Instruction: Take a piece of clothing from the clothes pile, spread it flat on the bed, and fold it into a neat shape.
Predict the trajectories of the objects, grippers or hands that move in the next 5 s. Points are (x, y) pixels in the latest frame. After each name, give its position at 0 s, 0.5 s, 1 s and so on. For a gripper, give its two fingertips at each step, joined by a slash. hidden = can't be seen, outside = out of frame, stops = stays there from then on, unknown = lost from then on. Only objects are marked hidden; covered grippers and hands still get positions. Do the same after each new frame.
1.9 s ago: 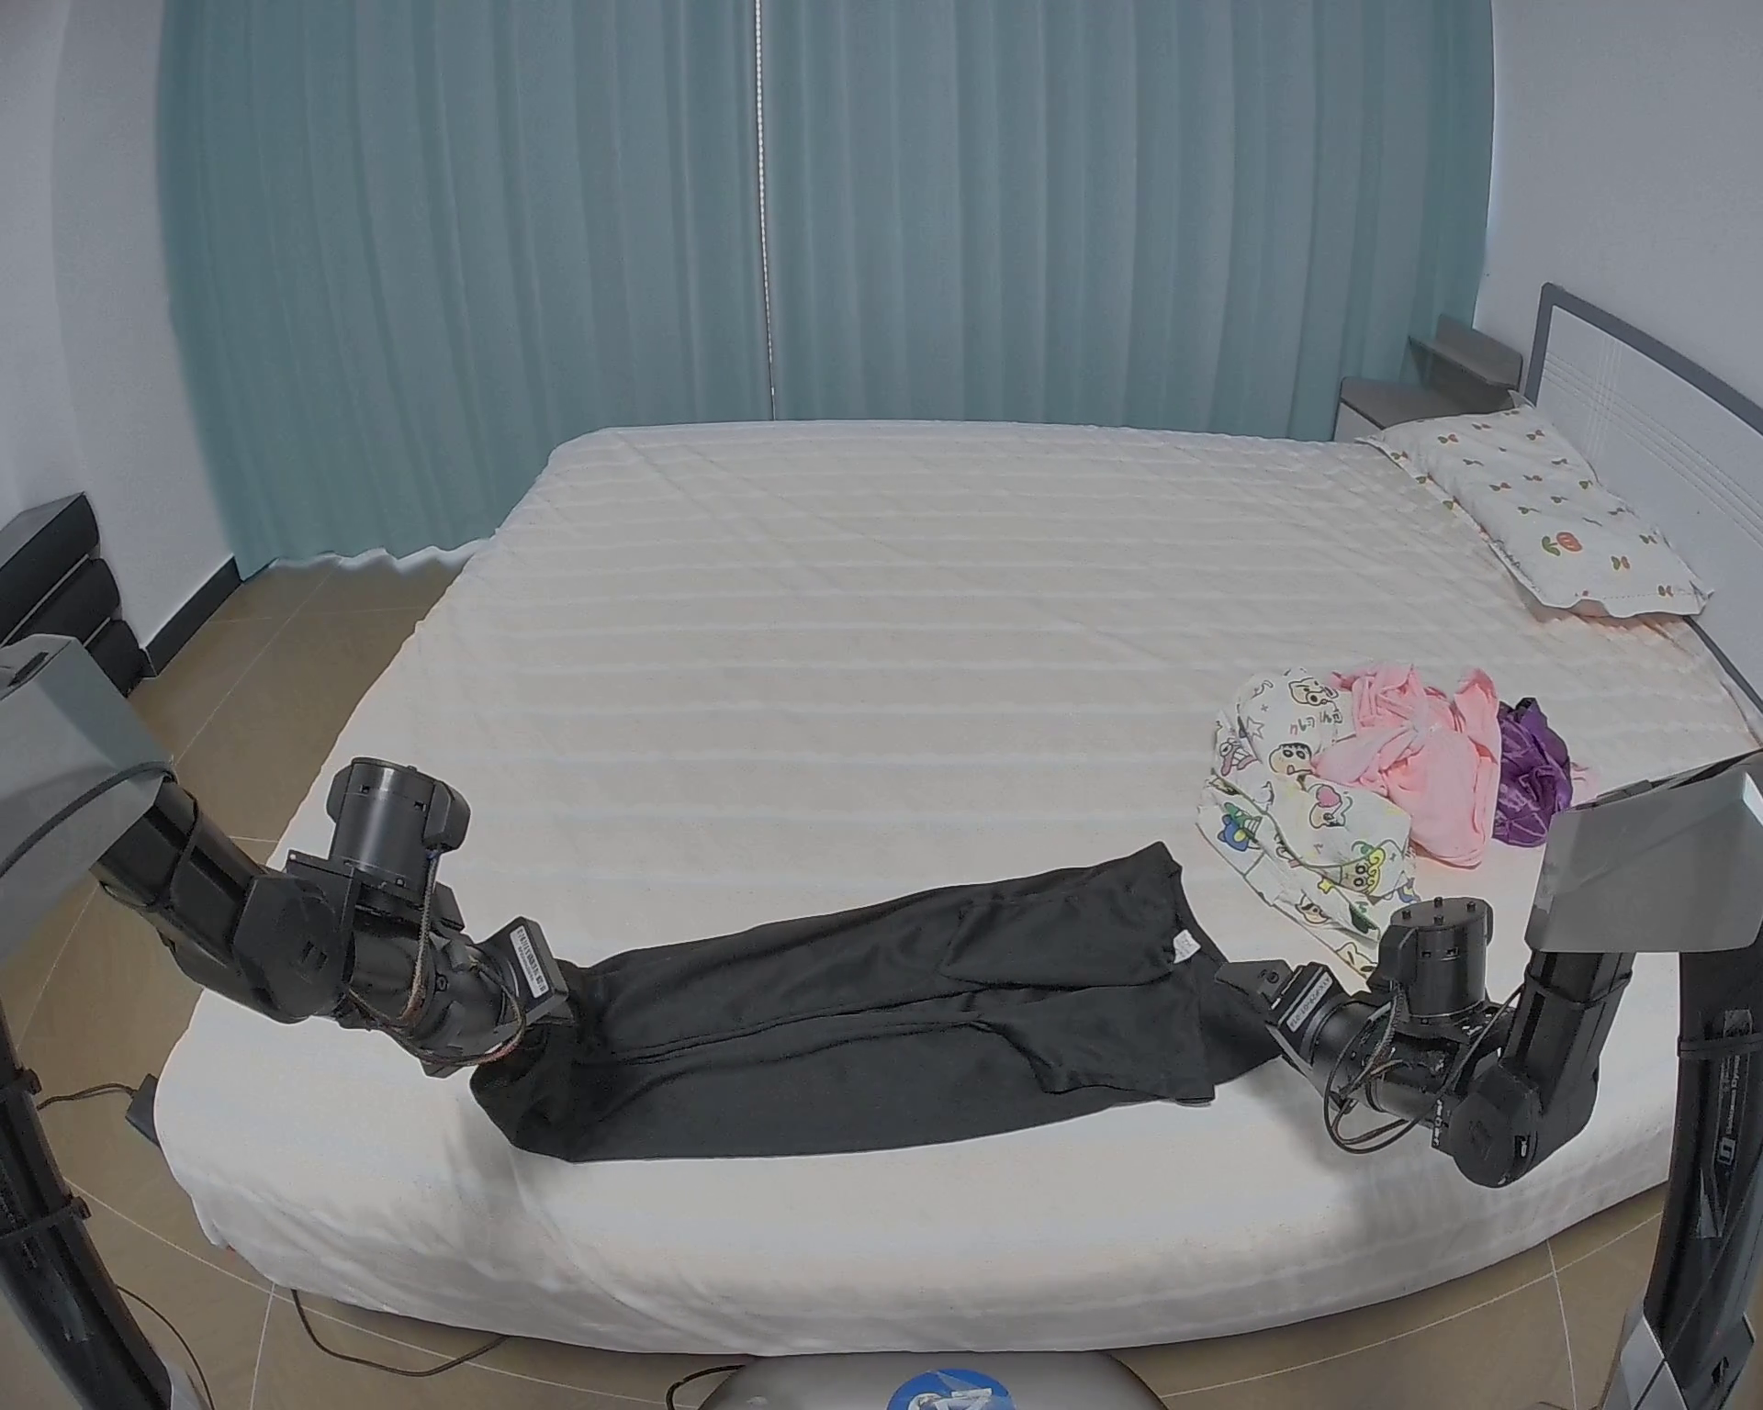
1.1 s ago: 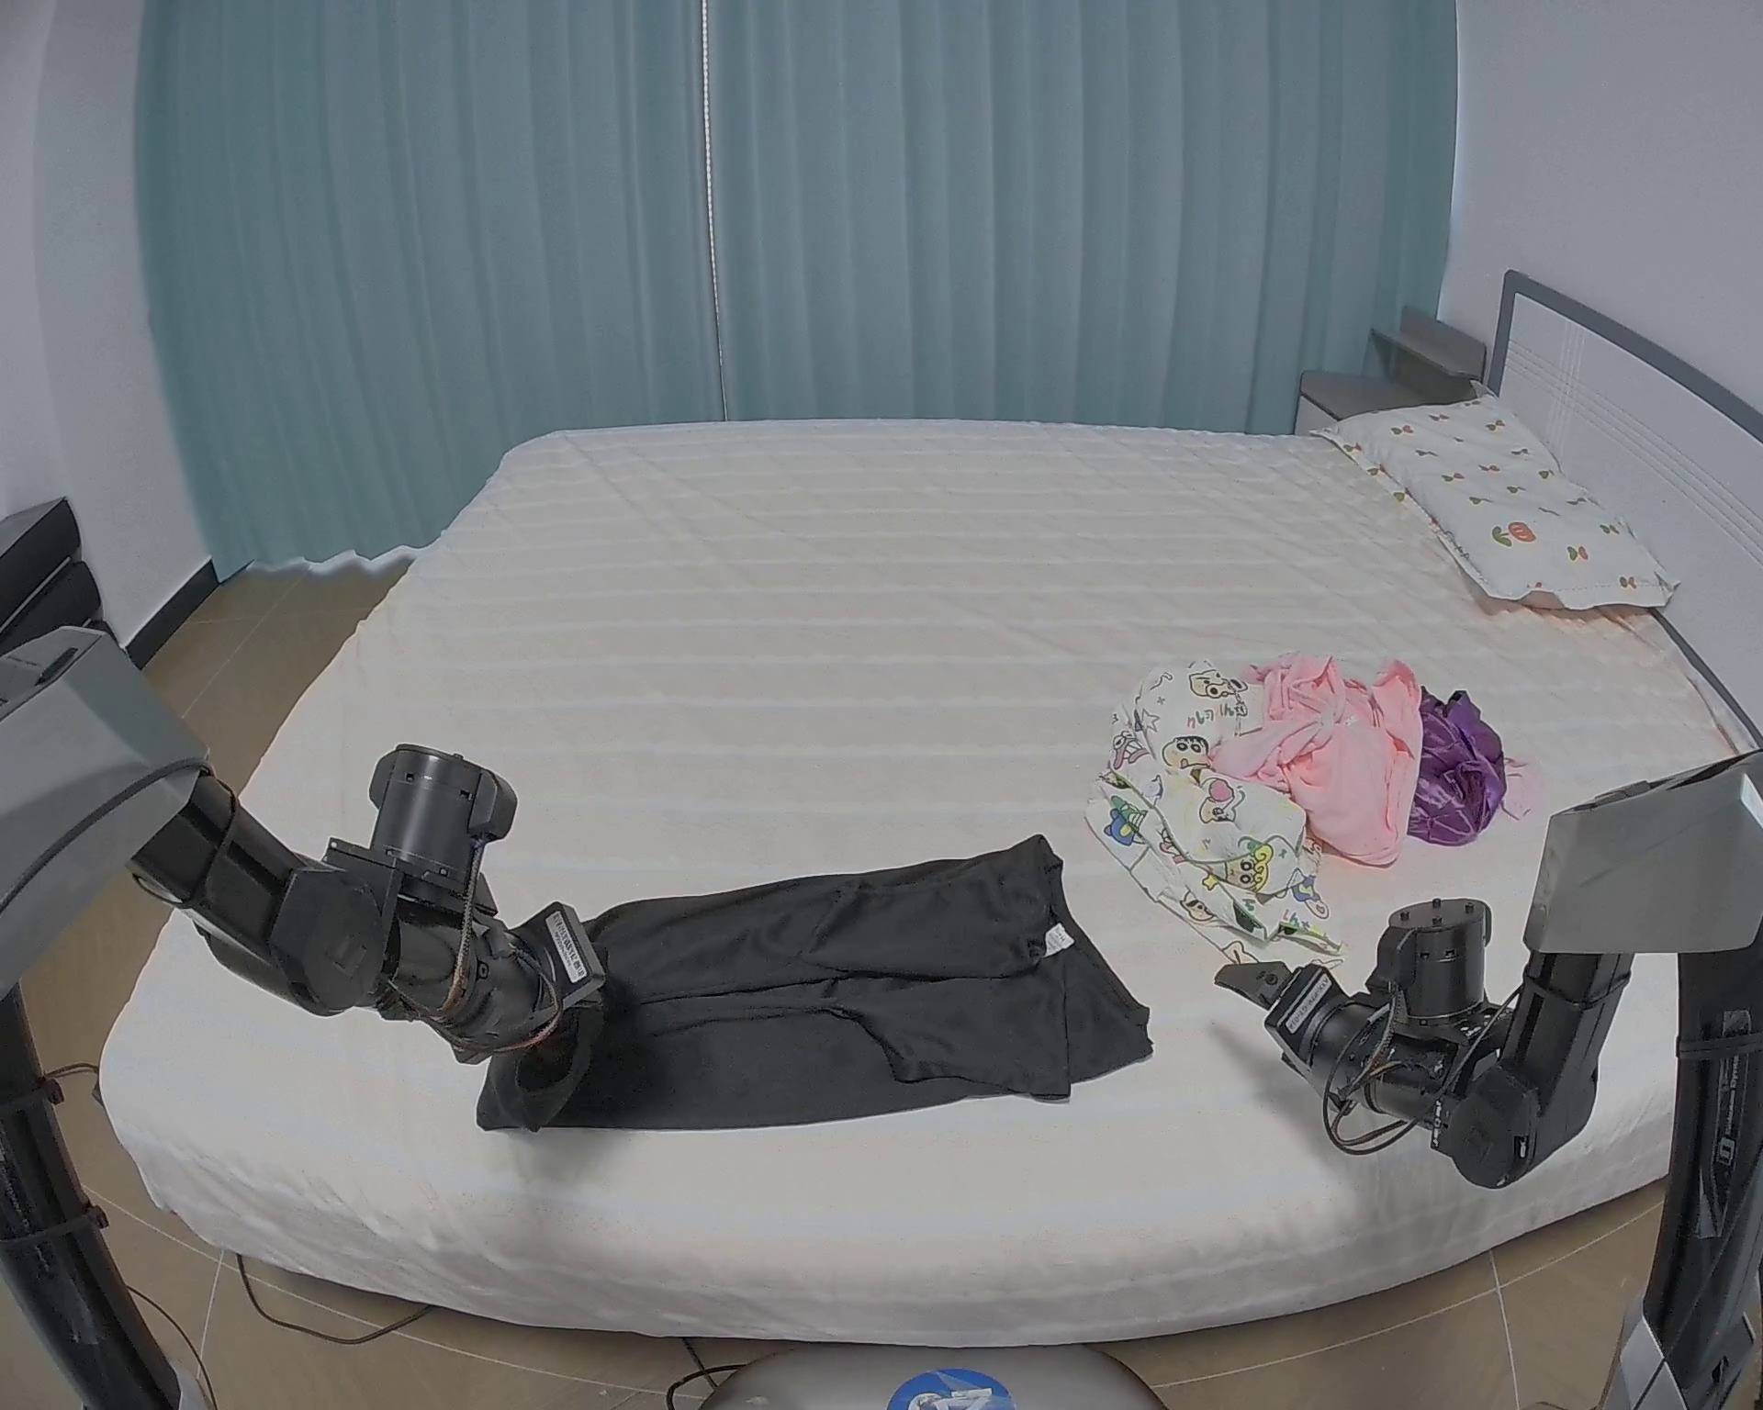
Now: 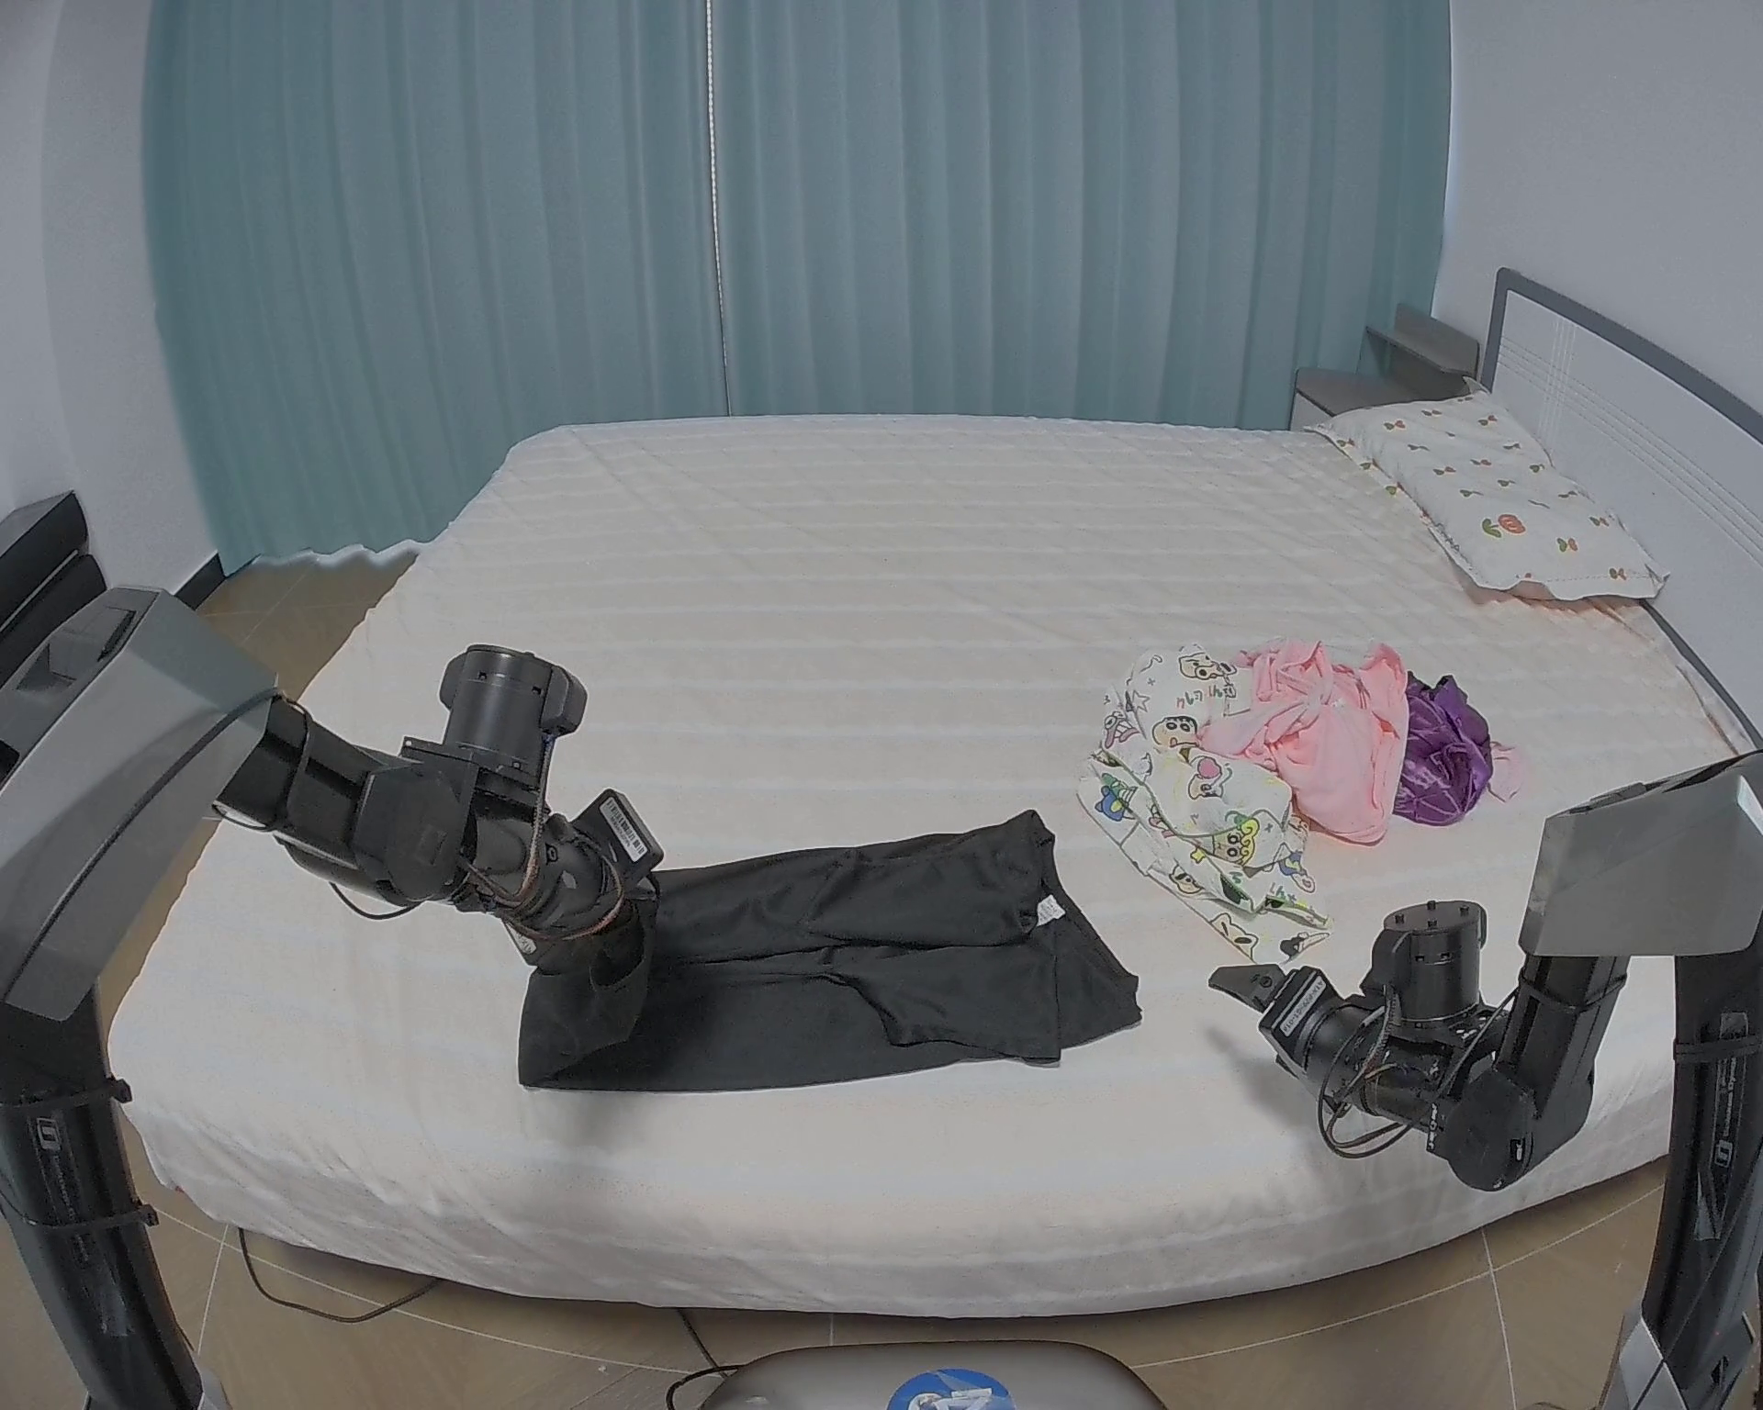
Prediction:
black trousers: (824, 967) (755, 961) (668, 961) (635, 966) (636, 972) (643, 972) (724, 977) (843, 982) (896, 1000) (931, 1021) (959, 1038)
robot's left gripper: (652, 900)/(659, 893) (691, 894)/(699, 888) (731, 896)/(739, 890) (708, 939)/(784, 879) (647, 928)/(729, 824) (543, 949)/(599, 830) (488, 965)/(522, 841) (483, 978)/(516, 854) stops
robot's right gripper: (1227, 968)/(1288, 1046) (1226, 968)/(1288, 1046) (1223, 969)/(1285, 1045) (1222, 971)/(1285, 1047) (1222, 975)/(1285, 1050) (1219, 976)/(1283, 1052) (1178, 947)/(1246, 1022) (1127, 896)/(1207, 956) (1054, 877)/(1141, 929) (1048, 904)/(1135, 954) (1099, 920)/(1103, 922)

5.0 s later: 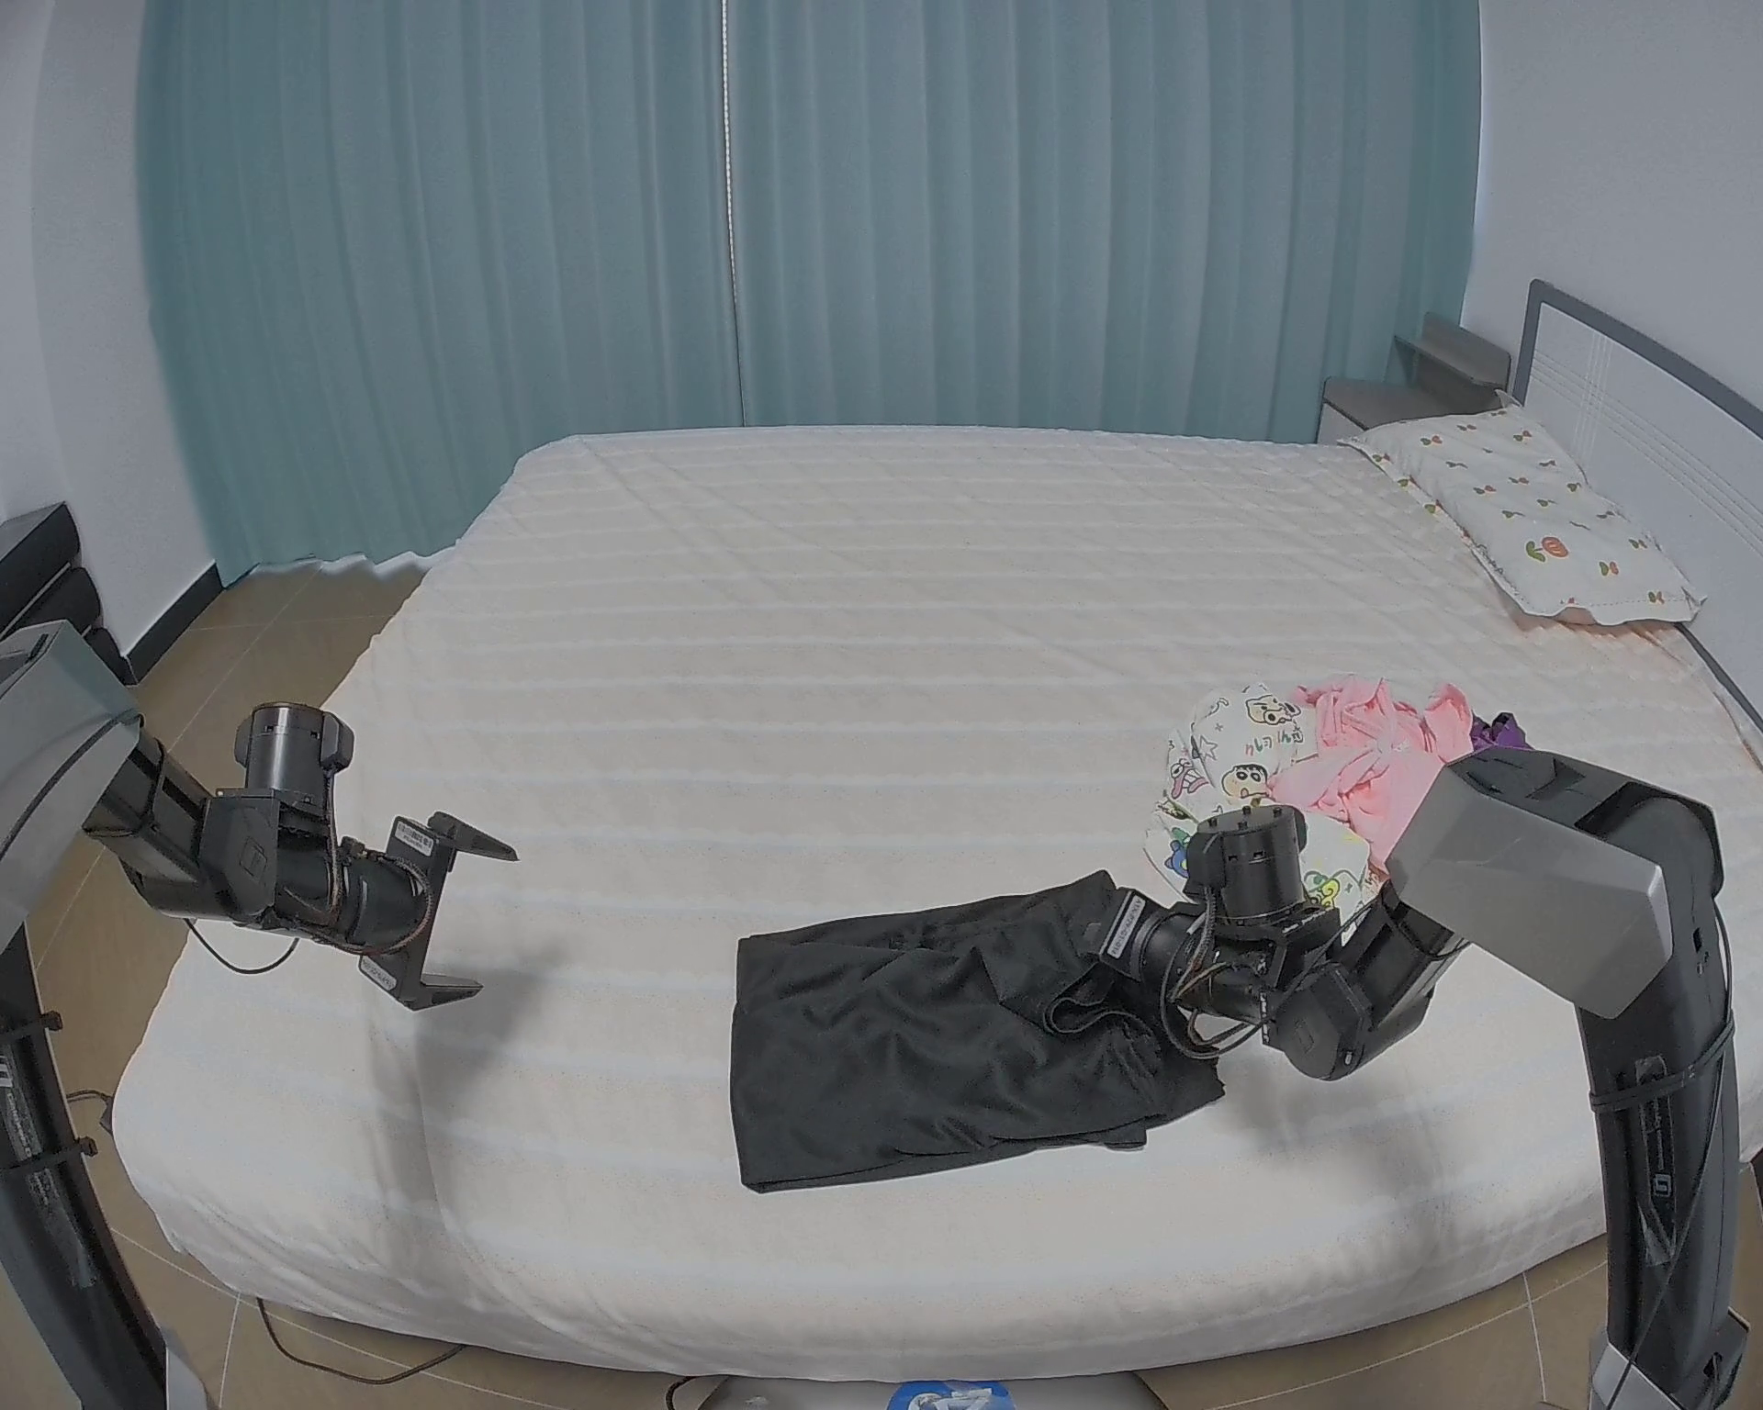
robot's right gripper: (1099, 920)/(1103, 922) (1139, 889)/(1151, 899) (1066, 905)/(1148, 967) (1086, 938)/(1171, 1000) (1099, 937)/(1148, 972) (1158, 881)/(1162, 885) (1138, 831)/(1149, 839) (1104, 822)/(1179, 872) (1130, 982)/(1201, 1009) (1085, 1046)/(1160, 1059) (1151, 1056)/(1155, 1056)

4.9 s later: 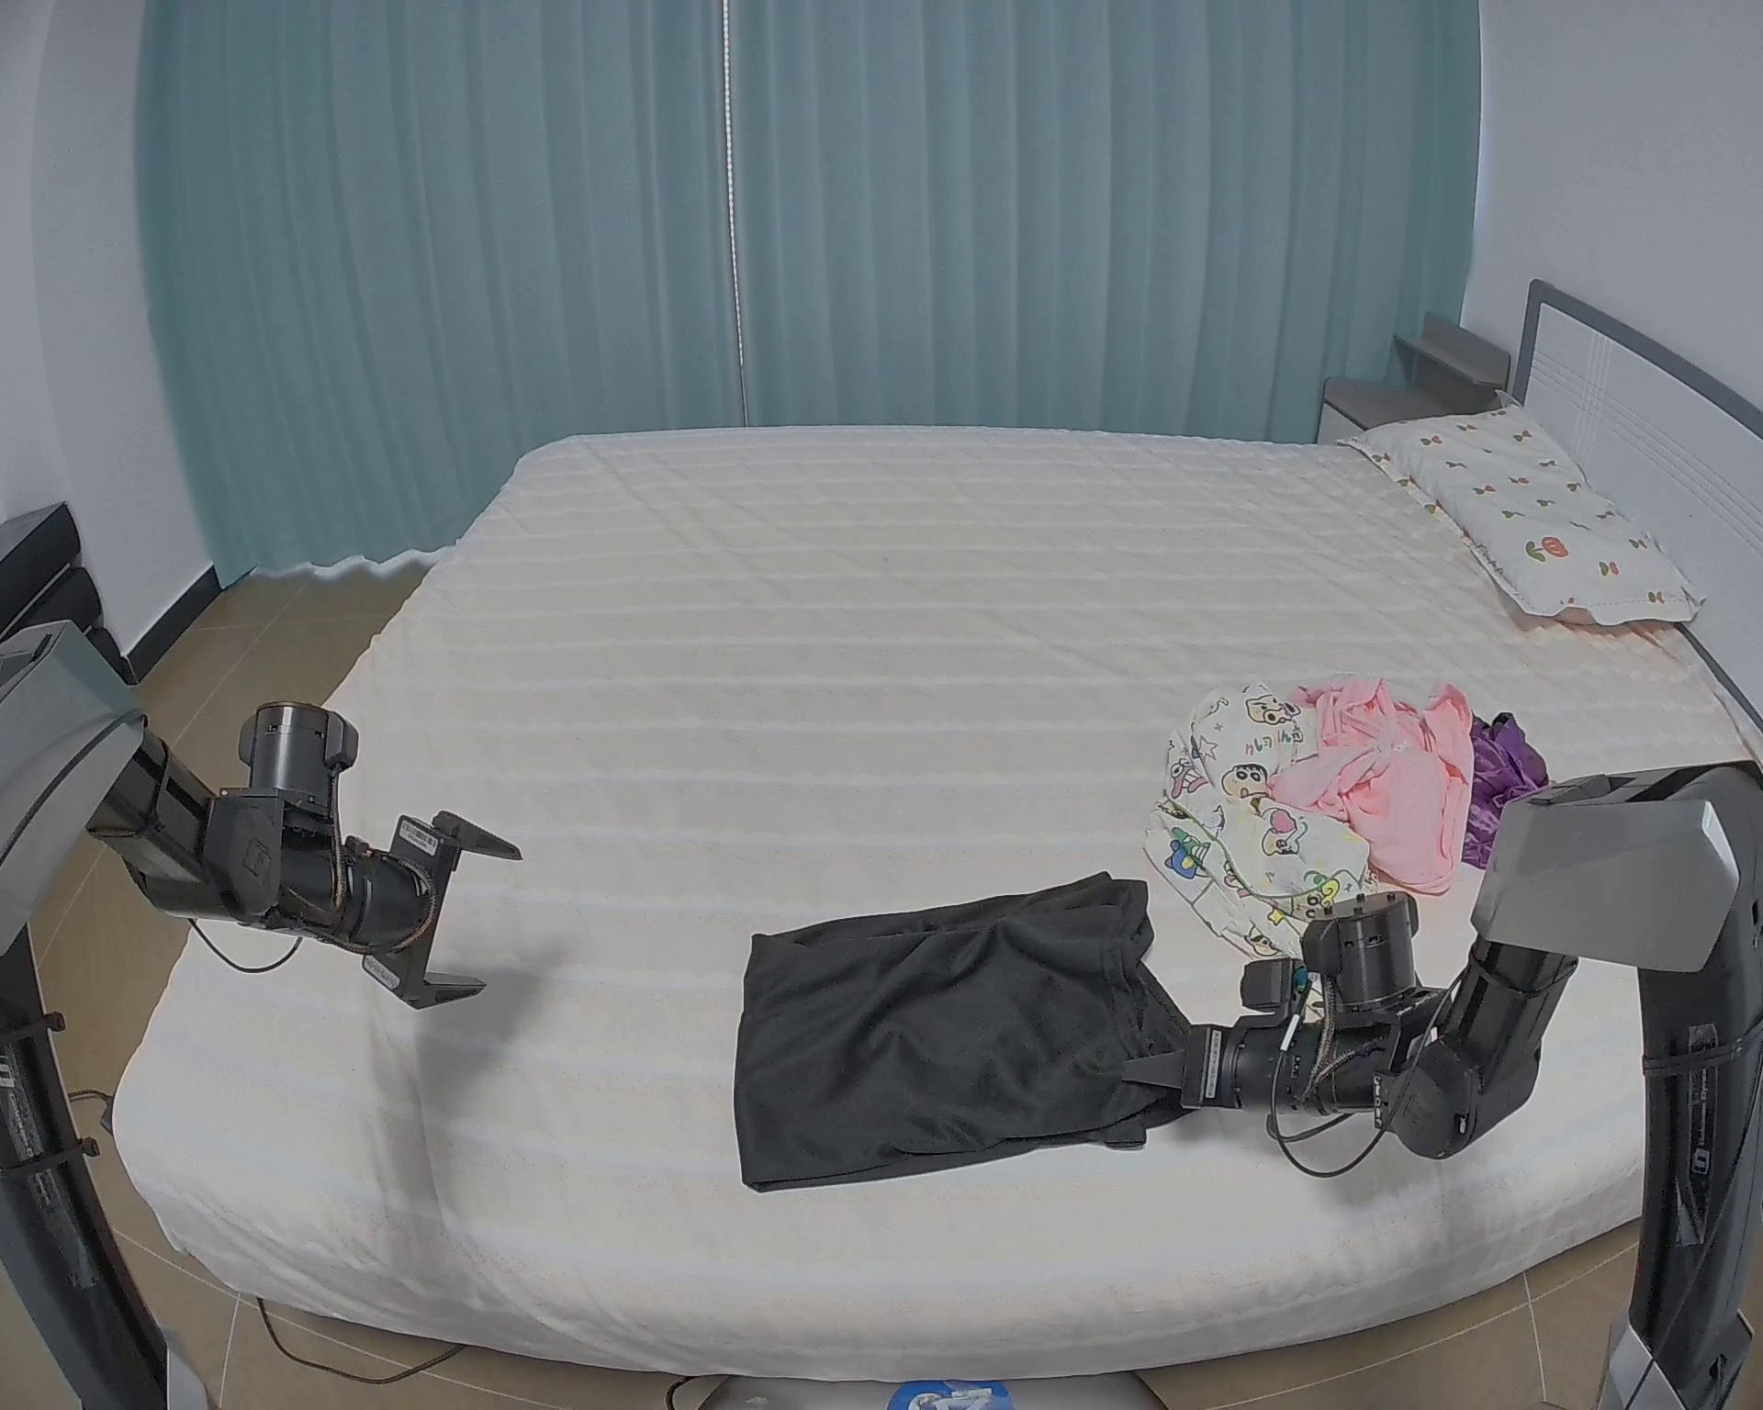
robot's right gripper: (1134, 1058)/(1138, 1058) (1190, 1055)/(1194, 1055) (1195, 1054)/(1230, 1058) (1136, 935)/(1204, 973) (1090, 912)/(1154, 947) (1123, 902)/(1126, 904) (1130, 889)/(1162, 914) (1085, 905)/(1148, 950) (1119, 917)/(1122, 920) (1137, 870)/(1140, 873) (1139, 874)/(1142, 877)

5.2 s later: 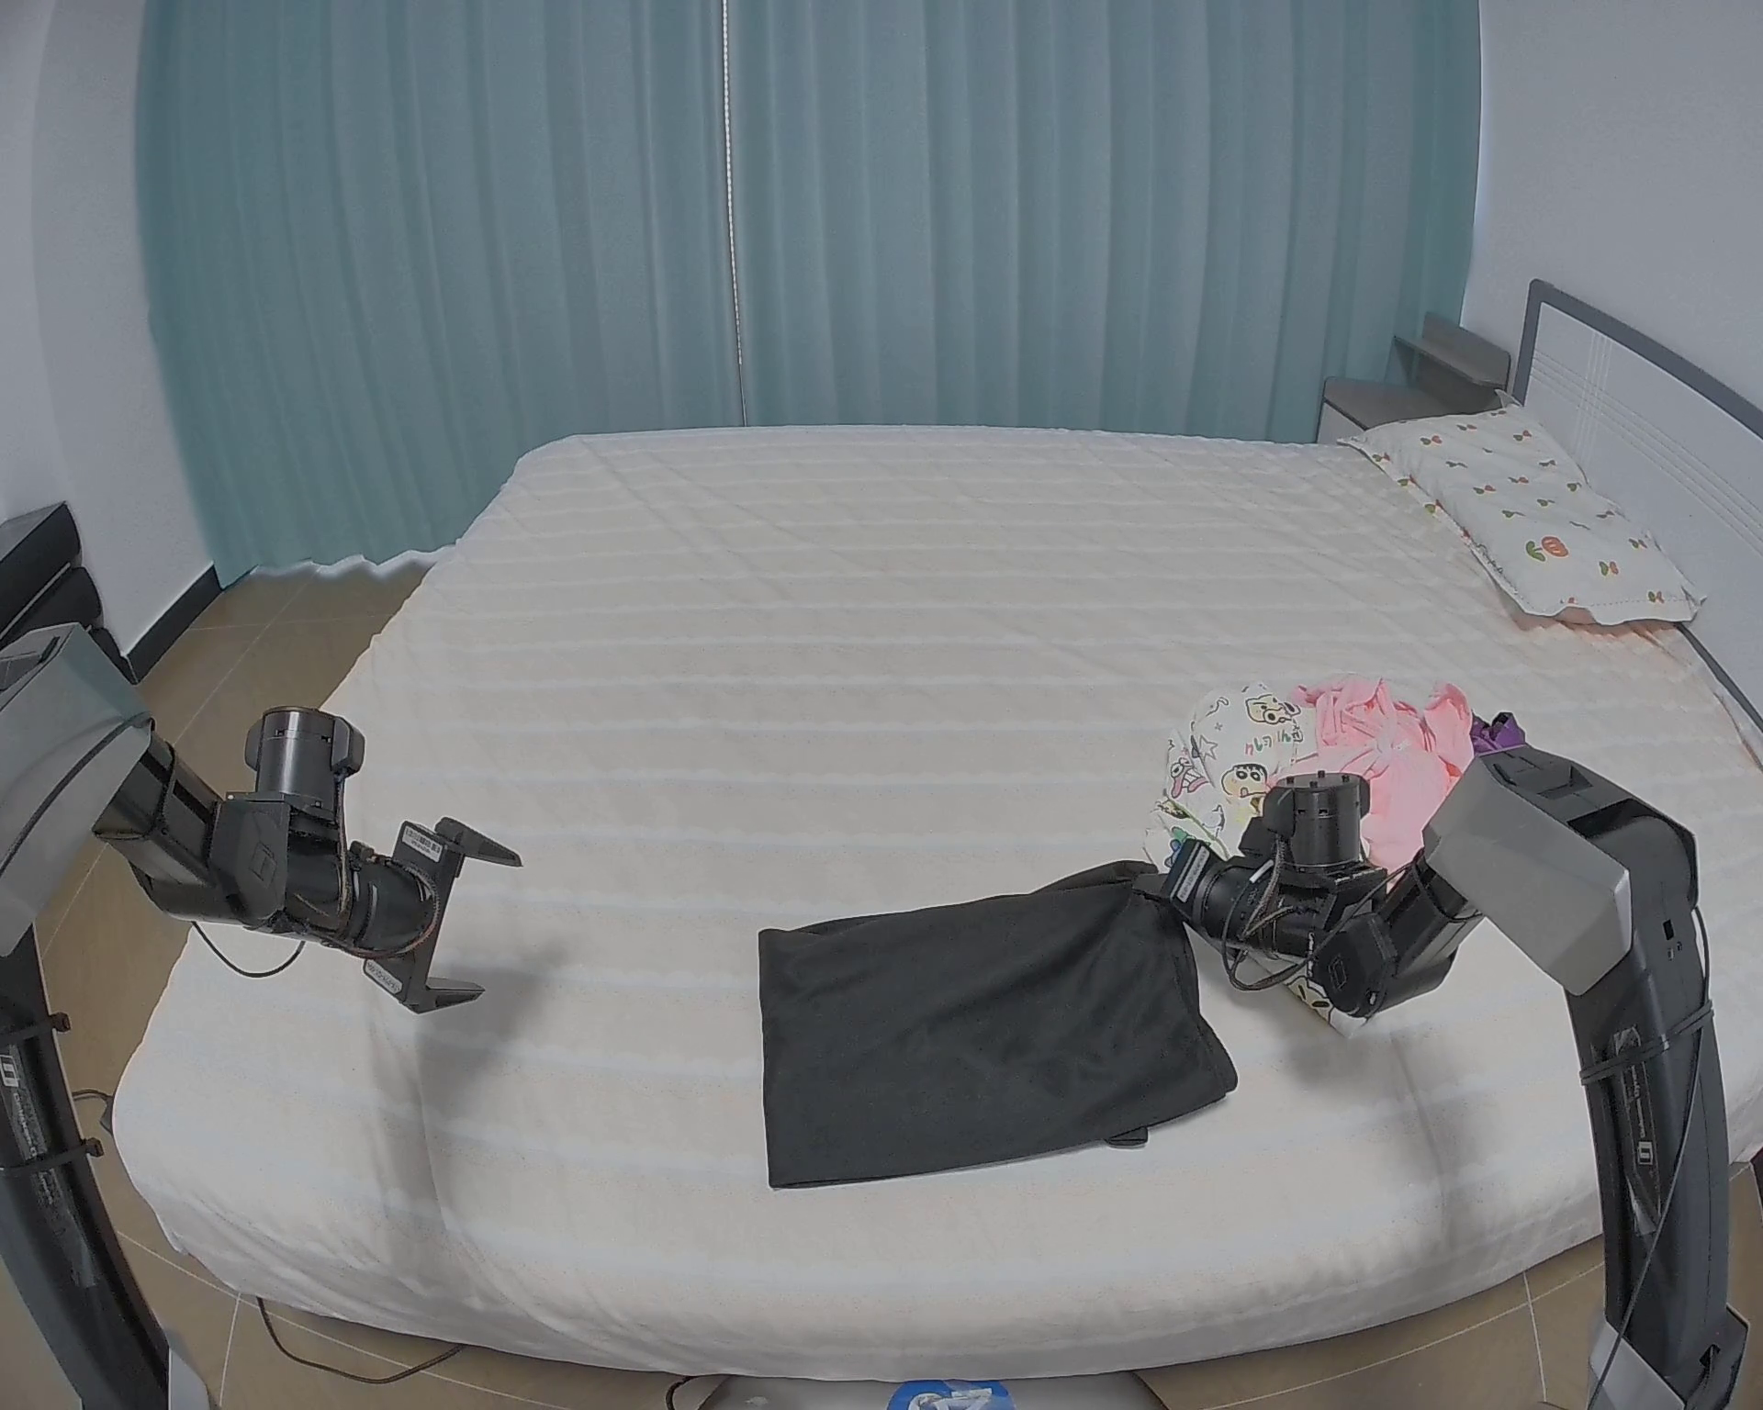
black trousers: (992, 1030) (992, 1030) (992, 1030) (992, 1030) (994, 1030) (995, 1030) (995, 1031) (1004, 1036) (1028, 1045) (1094, 1054) (1130, 1060)
robot's right gripper: (1143, 876)/(1147, 879) (1131, 883)/(1203, 931) (1160, 983)/(1235, 1017) (1203, 1036)/(1208, 1038) (1210, 1042)/(1240, 1051) (1143, 978)/(1221, 1002) (1080, 979)/(1157, 999) (1122, 1005)/(1129, 1007) (1172, 1017)/(1179, 1020) (1247, 1034)/(1253, 1037) (1292, 1039)/(1298, 1041)

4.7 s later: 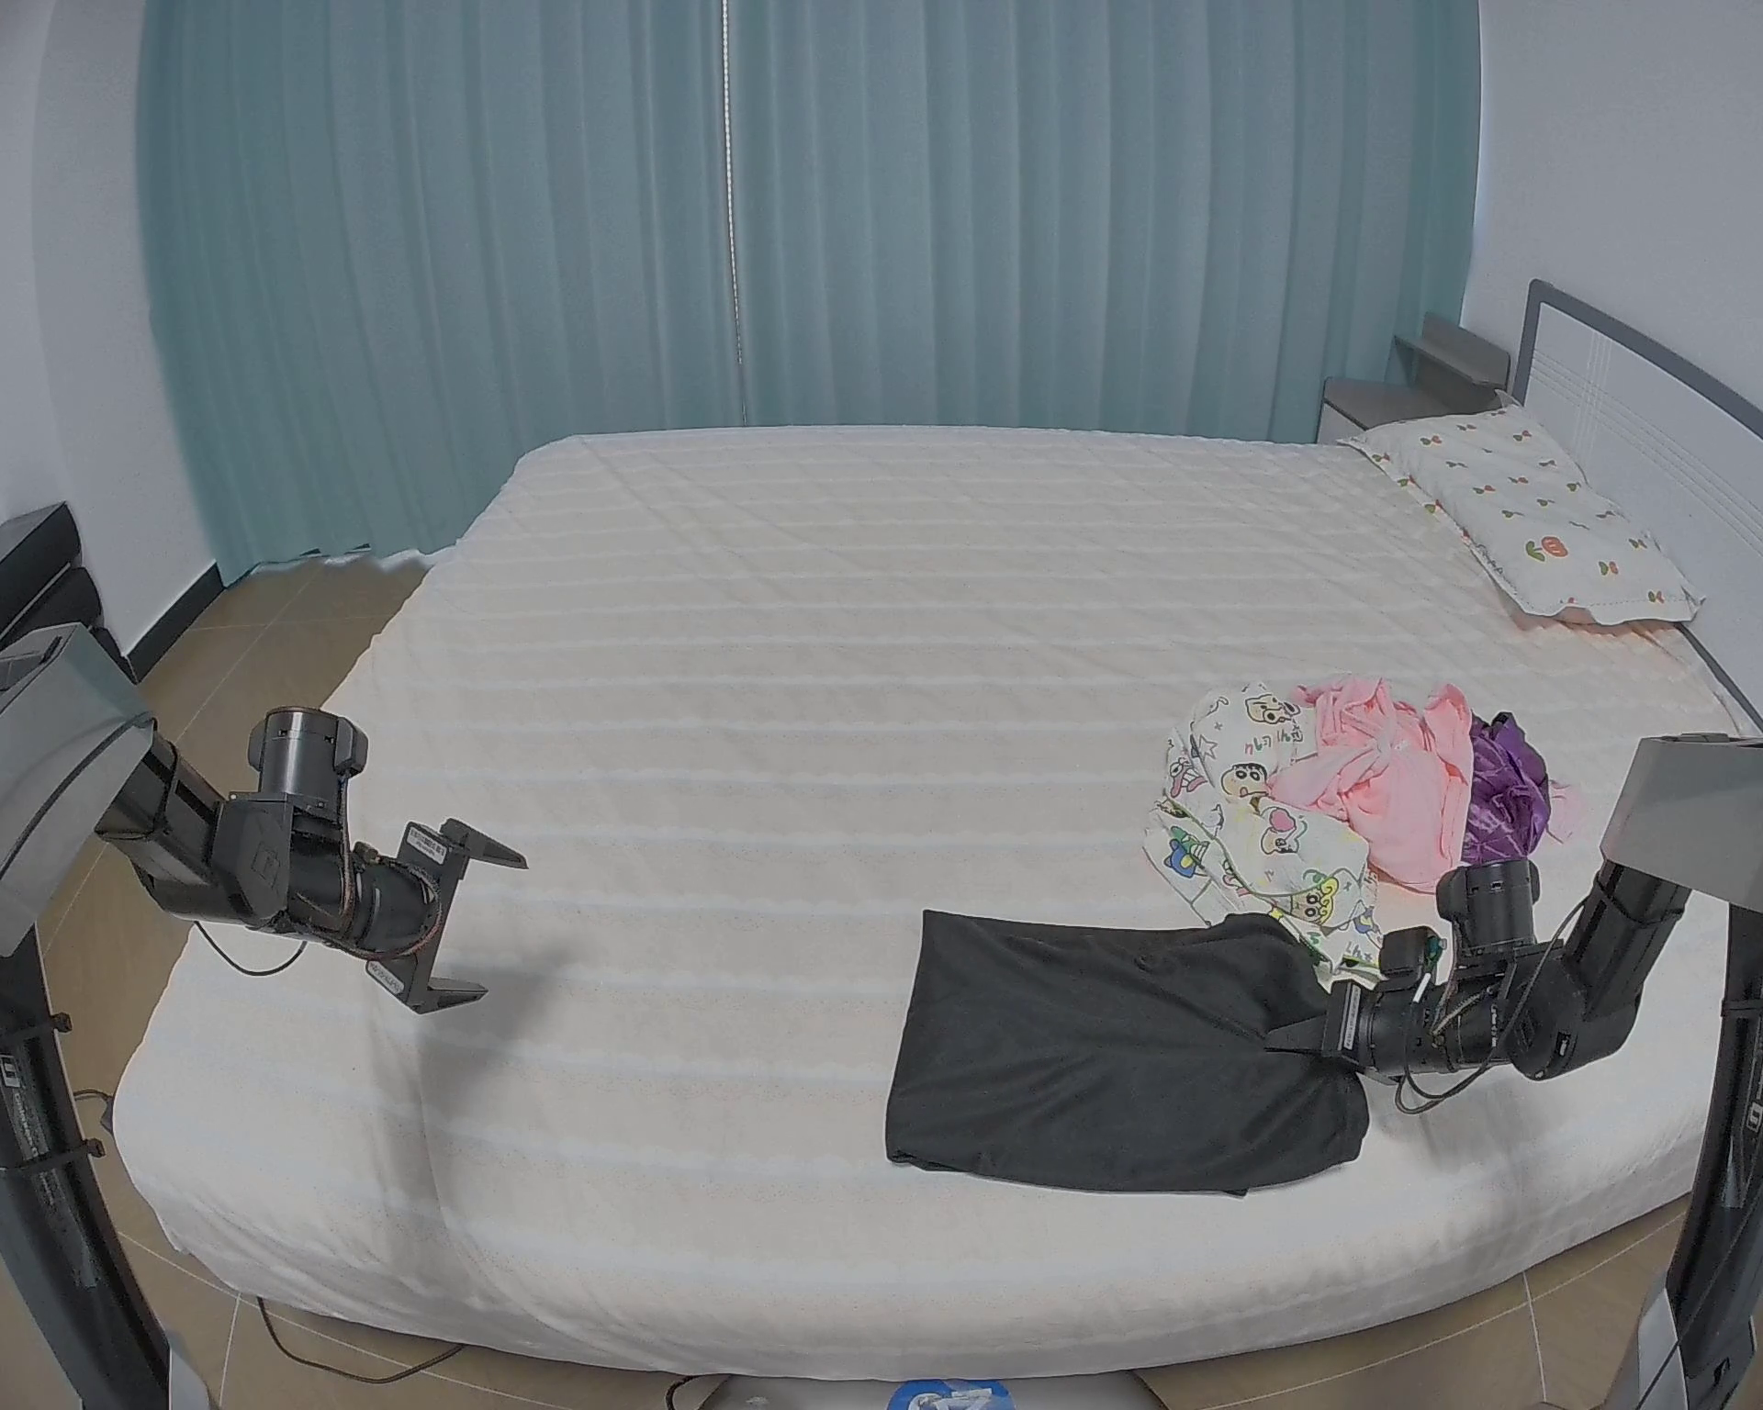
black trousers: (1124, 1057) (1135, 1062) (1144, 1056) (1146, 1008) (1171, 1003) (1196, 999) (1220, 994) (1217, 994) (1201, 993) (1167, 1003) (1154, 1011)
robot's right gripper: (1278, 1032)/(1284, 1035) (1293, 1040)/(1299, 1042) (1293, 1040)/(1299, 1043) (1301, 1012)/(1308, 1015) (1321, 967)/(1327, 970) (1351, 951)/(1357, 954) (1364, 938)/(1369, 942) (1362, 932)/(1368, 936) (1350, 931)/(1355, 935) (1329, 886)/(1386, 931) (1312, 888)/(1364, 945)

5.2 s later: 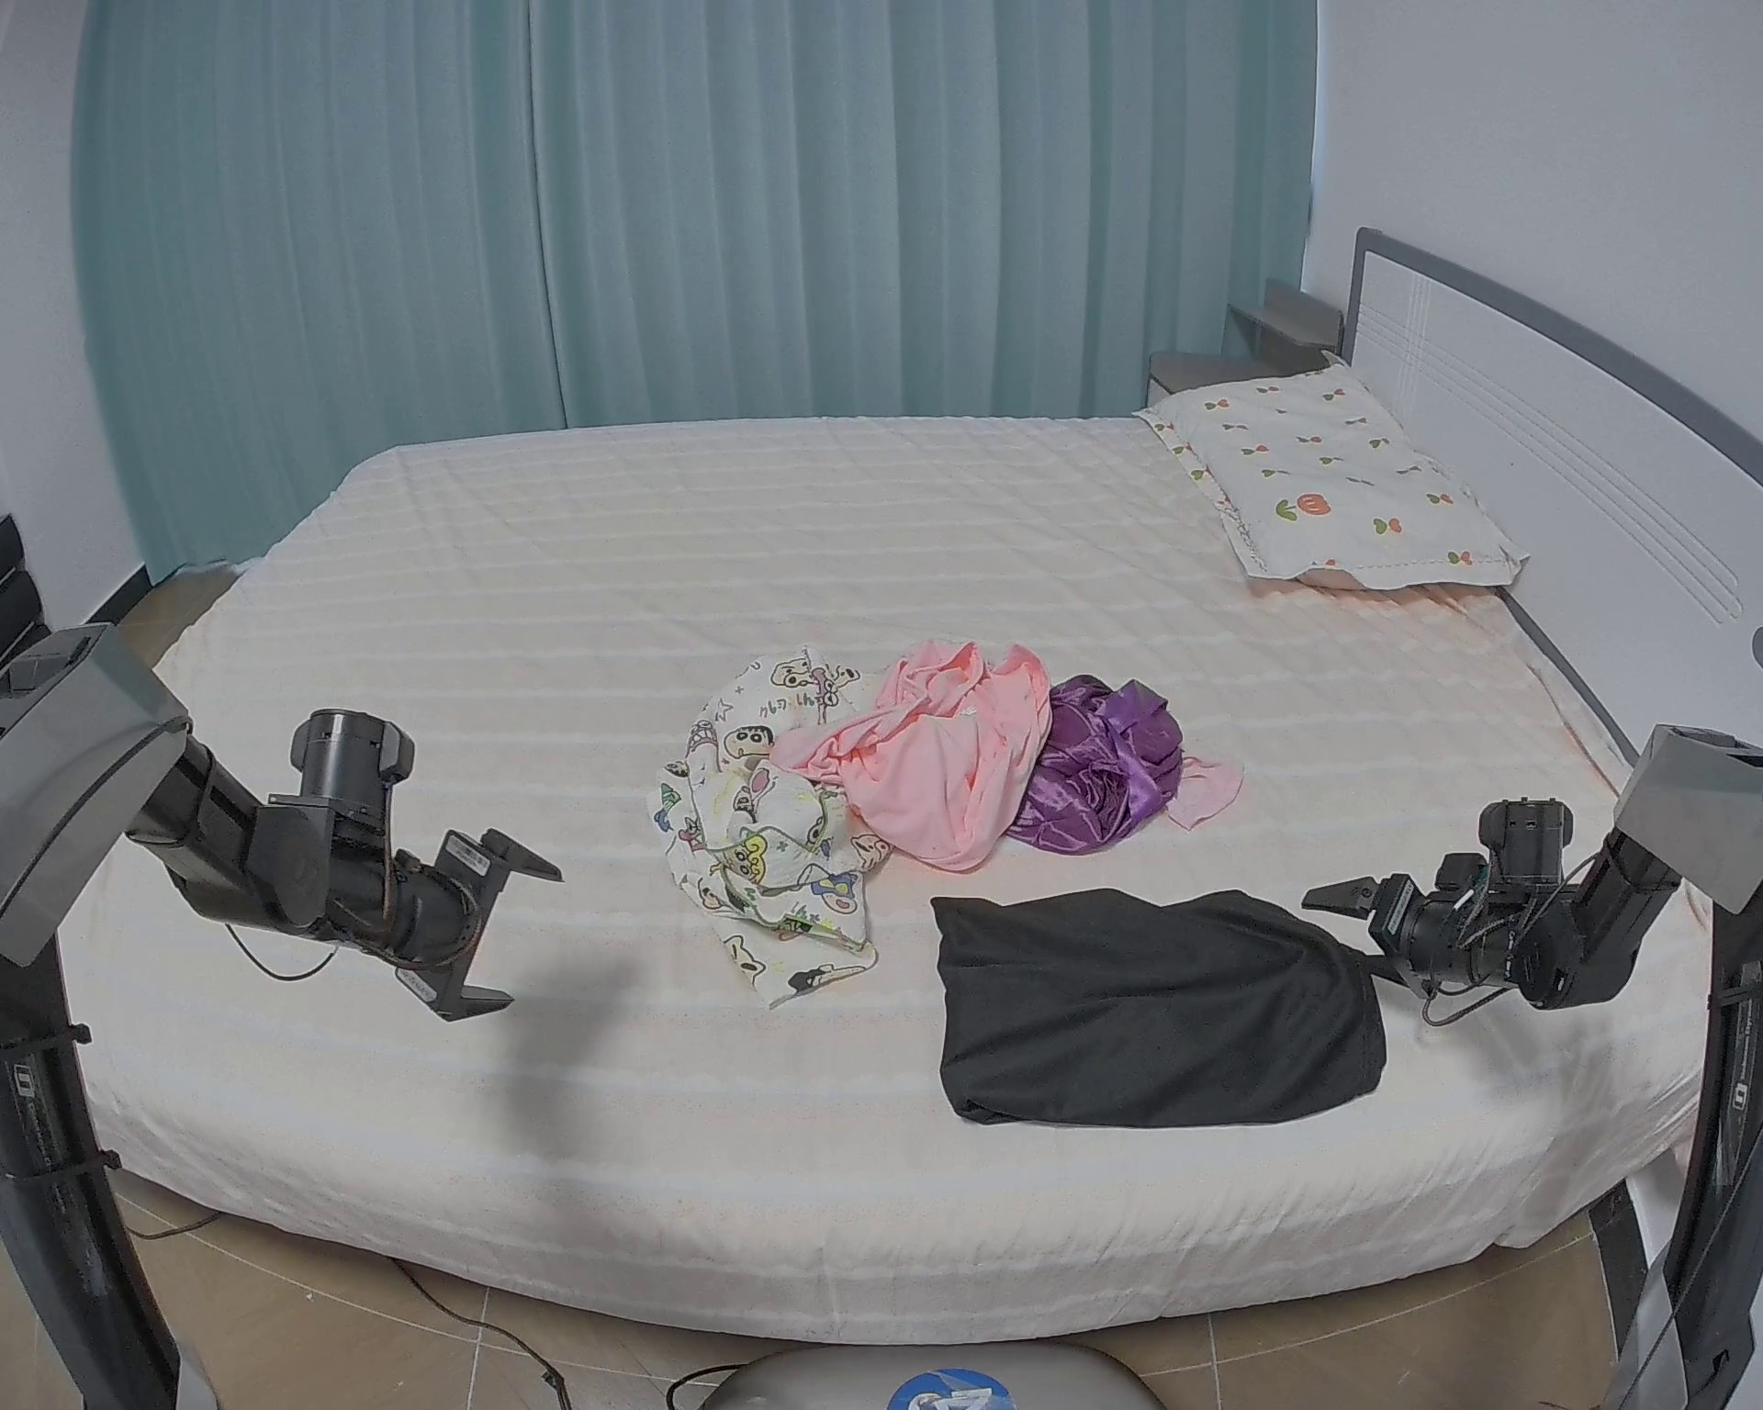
black trousers: (1154, 1011) (1080, 1016) (1064, 1032) (1014, 998) (972, 980) (971, 1046) (974, 1085) (975, 1113) (989, 1101) (999, 1092) (995, 1088)
robot's left gripper: (527, 997)/(578, 880) (612, 1021)/(670, 901) (621, 1034)/(683, 917) stops
robot's right gripper: (1308, 894)/(1358, 955) (1278, 896)/(1330, 957) (1260, 903)/(1313, 962) (1242, 906)/(1297, 962) (1215, 895)/(1270, 954) (1178, 895)/(1232, 958) (1142, 965)/(1206, 1012) (1130, 1007)/(1150, 1019) (1162, 968)/(1166, 970) (1167, 952)/(1200, 979) (1175, 1013)/(1239, 1043)

